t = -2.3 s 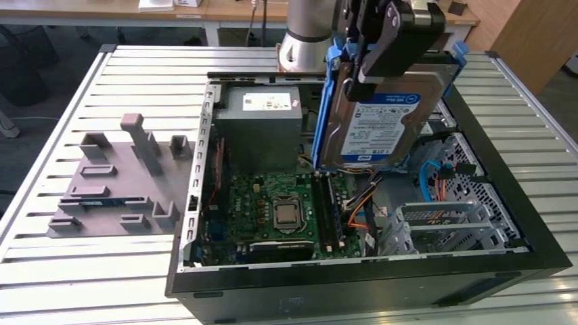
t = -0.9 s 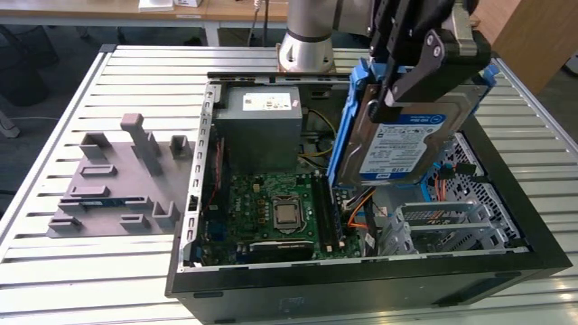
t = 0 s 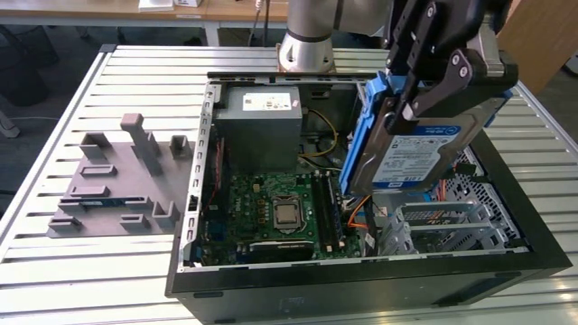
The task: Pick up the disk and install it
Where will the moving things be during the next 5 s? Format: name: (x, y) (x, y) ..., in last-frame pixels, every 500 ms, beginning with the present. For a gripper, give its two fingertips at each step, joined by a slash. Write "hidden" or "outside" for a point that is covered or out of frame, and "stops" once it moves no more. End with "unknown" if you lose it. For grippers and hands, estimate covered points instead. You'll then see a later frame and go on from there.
hard disk in blue caddy: (419, 141) (427, 146) (434, 151) (440, 155) (447, 160) (453, 163) (459, 165) (464, 167) (469, 169) (477, 170) (485, 172)
gripper: (388, 108)/(397, 129) (397, 113)/(406, 134) (406, 117)/(416, 139) (413, 123)/(423, 145) (422, 128)/(432, 150) (429, 129)/(440, 152) (435, 131)/(446, 154) (442, 133)/(454, 156) (447, 136)/(458, 158) (457, 137)/(469, 160) (466, 139)/(478, 161)

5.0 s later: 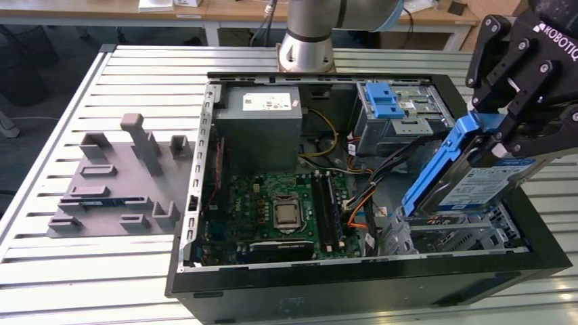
hard disk in blue caddy: (485, 172) (488, 173) (488, 175) (486, 177) (484, 178) (483, 180) (481, 182) (479, 183) (476, 185) (473, 187) (471, 189)
gripper: (466, 139)/(478, 161) (469, 141)/(481, 163) (468, 143)/(480, 165) (466, 145)/(479, 167) (465, 146)/(478, 168) (464, 148)/(476, 170) (464, 150)/(476, 172) (462, 153)/(474, 174) (461, 155)/(472, 176) (459, 157)/(470, 179) (457, 160)/(468, 181)

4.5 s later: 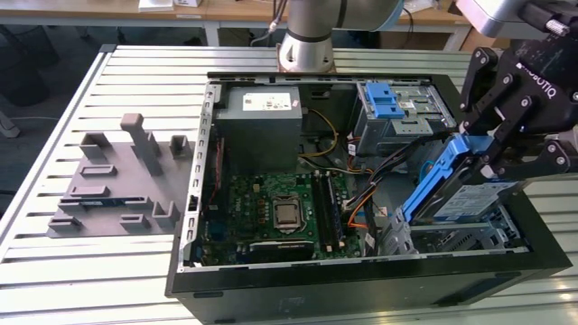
hard disk in blue caddy: (473, 187) (471, 189) (468, 191) (465, 193) (462, 195) (460, 197) (457, 199) (455, 201) (452, 203) (450, 204) (448, 206)
gripper: (459, 157)/(470, 179) (457, 160)/(468, 181) (455, 163)/(466, 184) (453, 165)/(464, 186) (452, 167)/(462, 188) (449, 170)/(459, 191) (447, 173)/(457, 194) (445, 176)/(455, 196) (444, 178)/(453, 199) (442, 180)/(451, 201) (440, 182)/(449, 203)

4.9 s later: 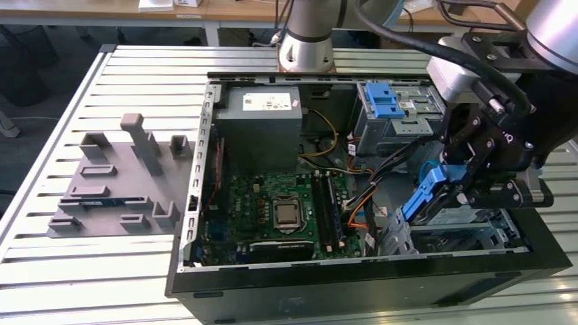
hard disk in blue caddy: (449, 206) (447, 208) (445, 210) (430, 225) (425, 229) stops
gripper: (440, 182)/(449, 202) (439, 184)/(448, 204) (437, 186)/(446, 206) (436, 187)/(445, 208) (435, 186)/(445, 211) (435, 188)/(444, 210) (436, 196)/(440, 204) (437, 202)/(437, 202) (435, 204)/(435, 204) stops

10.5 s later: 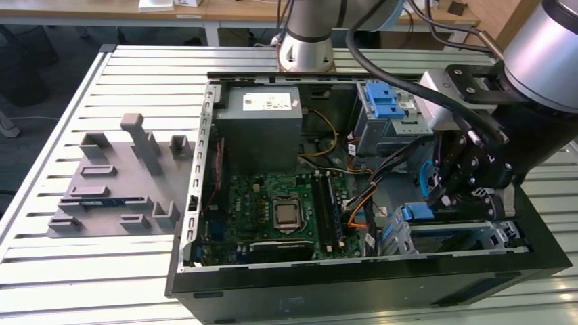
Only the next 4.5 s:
gripper: (436, 203)/(436, 204) (436, 203)/(436, 203) (441, 202)/(442, 202) (454, 199)/(454, 200) (460, 198)/(460, 198) (465, 190)/(465, 191) (463, 182)/(463, 183) (465, 174)/(465, 174) (466, 169)/(467, 170) (466, 169)/(466, 169)

